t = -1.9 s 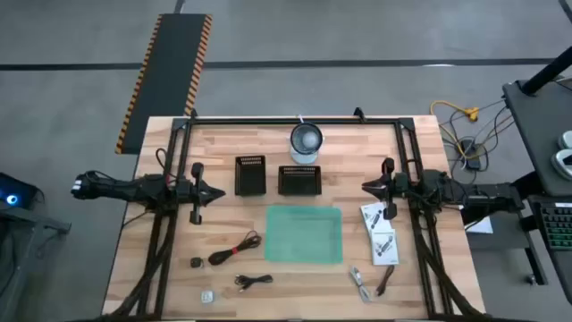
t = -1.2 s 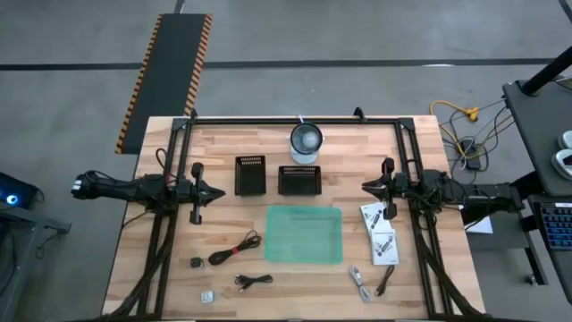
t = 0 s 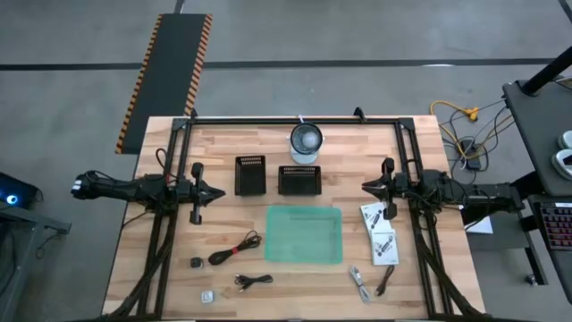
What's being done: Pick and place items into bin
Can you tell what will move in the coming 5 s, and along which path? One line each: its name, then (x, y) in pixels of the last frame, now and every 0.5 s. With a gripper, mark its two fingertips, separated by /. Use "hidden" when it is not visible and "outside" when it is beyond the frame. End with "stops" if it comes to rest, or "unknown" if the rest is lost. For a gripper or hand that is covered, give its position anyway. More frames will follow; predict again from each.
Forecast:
robot's left gripper: (226, 195)/(226, 195) (226, 195)/(226, 195) (226, 195)/(226, 195) (226, 195)/(226, 195) (226, 195)/(226, 195) (226, 195)/(226, 195) (226, 195)/(226, 195) (226, 192)/(226, 192) (224, 175)/(224, 178) (231, 172)/(233, 187) (249, 170)/(253, 184)
robot's right gripper: (361, 187)/(361, 186) (361, 187)/(361, 186) (361, 187)/(361, 186) (361, 187)/(361, 186) (361, 187)/(361, 186) (361, 187)/(361, 186) (361, 187)/(361, 186) (363, 183)/(363, 182) (369, 168)/(370, 163) (372, 169)/(375, 158) (364, 169)/(367, 158)

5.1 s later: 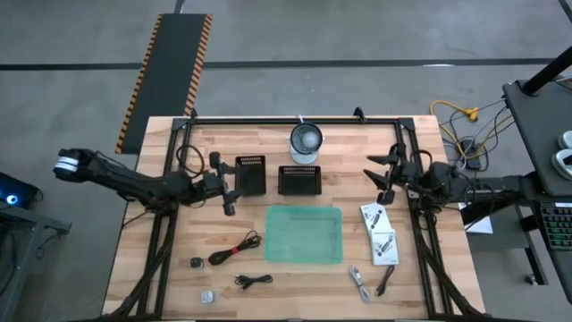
robot's right gripper: (362, 169)/(365, 158) (350, 155)/(353, 148) (351, 176)/(358, 171) (356, 202)/(364, 199) (361, 218)/(368, 215) (361, 221)/(368, 217) (358, 219)/(365, 216) (358, 220)/(365, 216) (361, 219)/(363, 217) (358, 216)/(358, 216) (359, 207)/(360, 207)

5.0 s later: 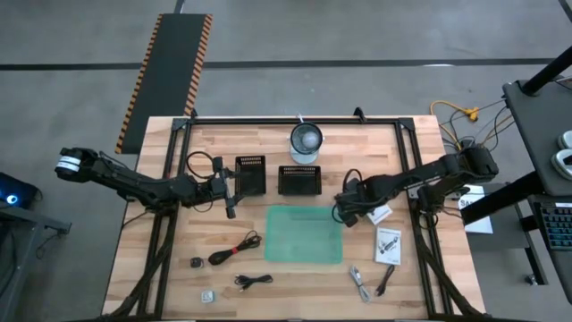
white product box: (373, 207) hidden (333, 168) (316, 171) (307, 176) (304, 180) stops
robot's right gripper: (359, 207)/(360, 207) (341, 191)/(341, 191) (318, 182)/(318, 182) (303, 184)/(303, 184) (298, 182)/(298, 182) (297, 186)/(297, 186) (297, 187)/(297, 186) (297, 188)/(298, 183) (302, 186)/(304, 180) (326, 203)/(328, 198) (345, 233)/(349, 230)

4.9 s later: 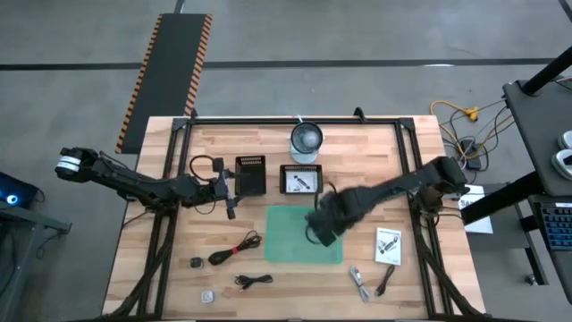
white product box: (388, 246) (388, 246) (388, 246) (388, 246) hidden hidden hidden (334, 178) (319, 170) (309, 173) (303, 177)
robot's right gripper: (339, 226)/(343, 223) (365, 253)/(369, 251) (369, 252)/(378, 249) (373, 245)/(381, 243) (373, 244)/(381, 243) (376, 245)/(377, 245) (361, 233)/(361, 233) (335, 199)/(335, 199) (318, 183)/(318, 183) (305, 190)/(305, 190) (303, 188)/(303, 188)

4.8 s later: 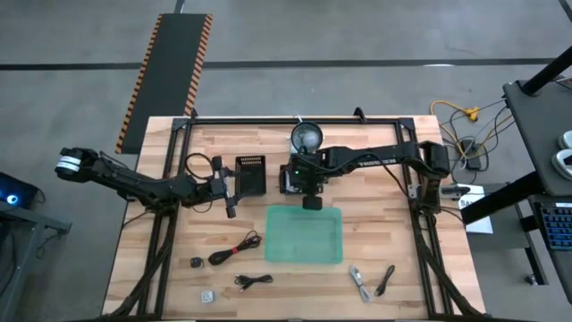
robot's right gripper: (302, 188)/(302, 188) (301, 187)/(301, 187) (302, 183)/(302, 180) (308, 188)/(308, 183) (338, 209)/(340, 202) (349, 242)/(353, 237) (374, 283)/(379, 282) (373, 292)/(382, 290) (355, 288)/(365, 284) (354, 291)/(363, 286) (359, 291)/(363, 288)

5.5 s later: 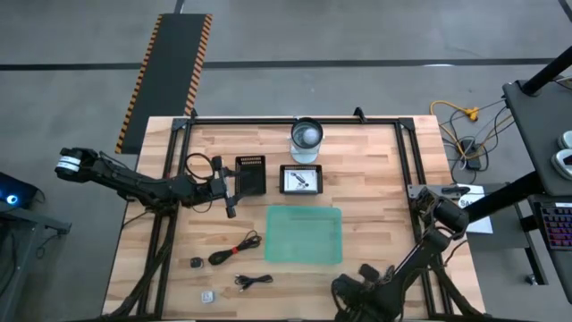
bundled white cable: hidden (325, 257) (318, 228) (318, 220) stops
small bundled black cable: (384, 281) (384, 281) (384, 281) (384, 281) (384, 281) hidden hidden hidden hidden hidden (349, 262)
robot's right gripper: (346, 294)/(346, 294) (324, 255)/(324, 255) (326, 228)/(326, 228) (325, 221)/(325, 216) (339, 239)/(341, 233) (369, 278)/(368, 270) (391, 301)/(390, 294) (386, 287)/(385, 278) (385, 290)/(382, 280) (383, 286)/(383, 286) (341, 263)/(341, 262)

